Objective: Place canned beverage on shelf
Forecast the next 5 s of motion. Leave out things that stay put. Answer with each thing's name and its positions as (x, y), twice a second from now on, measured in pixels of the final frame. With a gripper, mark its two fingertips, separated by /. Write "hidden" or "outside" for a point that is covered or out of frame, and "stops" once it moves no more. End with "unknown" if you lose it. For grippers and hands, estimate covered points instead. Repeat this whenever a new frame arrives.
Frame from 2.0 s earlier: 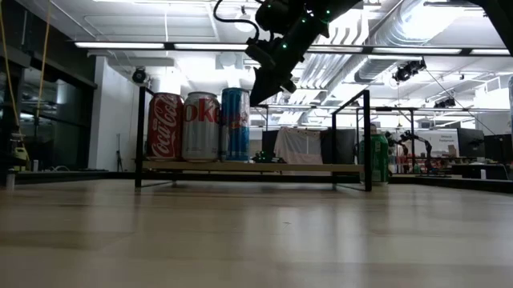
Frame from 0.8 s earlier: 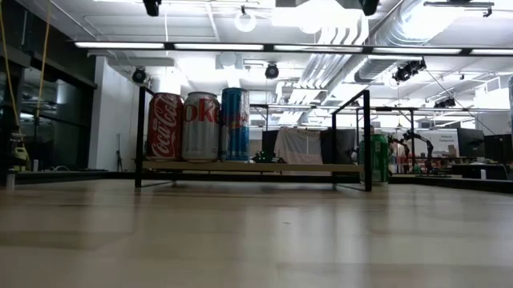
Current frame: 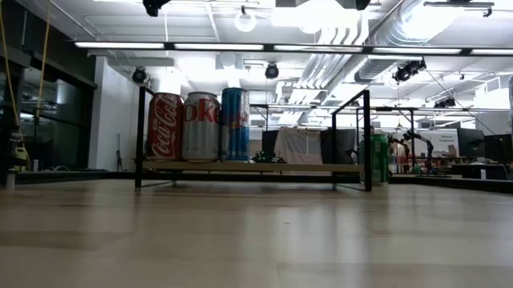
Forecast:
blue Red Bull can: hidden hidden hidden hidden hidden hidden (13, 24) hidden hidden (261, 1) (278, 1)

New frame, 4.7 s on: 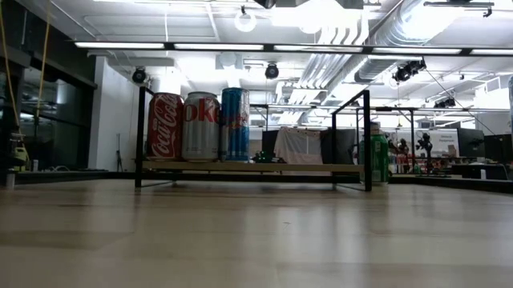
blue Red Bull can: (265, 1) (286, 1) (304, 4) hidden hidden hidden (249, 2) (246, 31) (249, 49) stops
robot's left gripper: outside outside outside outside outside outside outside (244, 1)/outside (268, 12)/(271, 7) (266, 17)/(269, 14) (265, 18)/(272, 9)
robot's right gripper: outside outside (295, 13)/(299, 19) outside outside outside outside outside outside/(268, 6) (255, 3)/(257, 25) (256, 10)/(258, 23)

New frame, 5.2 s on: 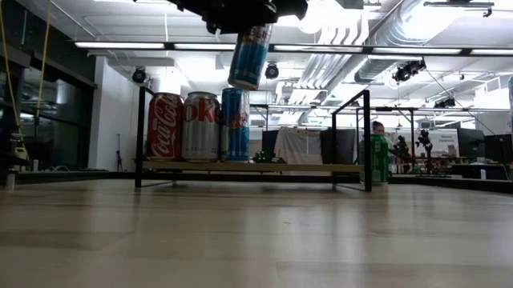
blue Red Bull can: (251, 51) (286, 41) (269, 81) (258, 123) (250, 127) (251, 128) (250, 130) stops
robot's left gripper: (263, 18)/(271, 9) outside outside outside outside outside stops
robot's right gripper: (257, 9)/(259, 23) (286, 2)/(286, 16) (265, 53)/(272, 59) (250, 96)/(259, 100) (244, 100)/(252, 105) (246, 100)/(253, 105) (242, 99)/(249, 105) (237, 99)/(247, 107) (256, 82)/(267, 92) (258, 90)/(276, 101) (256, 90)/(260, 93)

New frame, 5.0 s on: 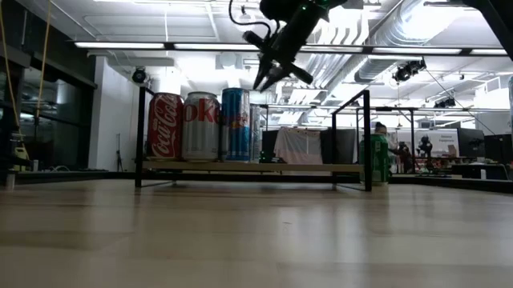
robot's right gripper: (256, 90)/(260, 93) (244, 100)/(244, 100) (249, 103)/(249, 103) (259, 108)/(259, 108) (264, 107)/(264, 107) (279, 101)/(279, 101) (277, 122)/(277, 122) (262, 121)/(262, 121) (250, 126)/(250, 126) (280, 88)/(280, 88) outside

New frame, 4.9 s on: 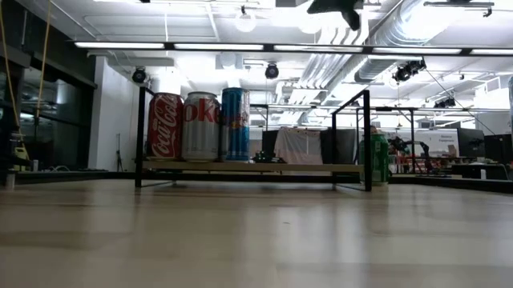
red soda can: hidden hidden hidden hidden hidden hidden hidden hidden hidden (44, 16) (113, 12)
robot's right gripper: (305, 19)/(305, 19) outside outside outside outside/(317, 5) outside/(320, 13) outside/(321, 16) outside/(322, 20) outside/(322, 20) outside/(322, 19) outside

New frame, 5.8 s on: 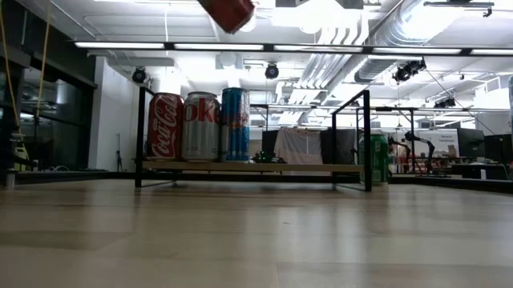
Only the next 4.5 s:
red soda can: (223, 5) (228, 5) (234, 5) (239, 4) (248, 3) (279, 5) (309, 8) hidden hidden hidden
robot's right gripper: outside outside outside outside/(243, 7) (230, 0)/(240, 11) (278, 9)/(281, 19) outside outside outside outside

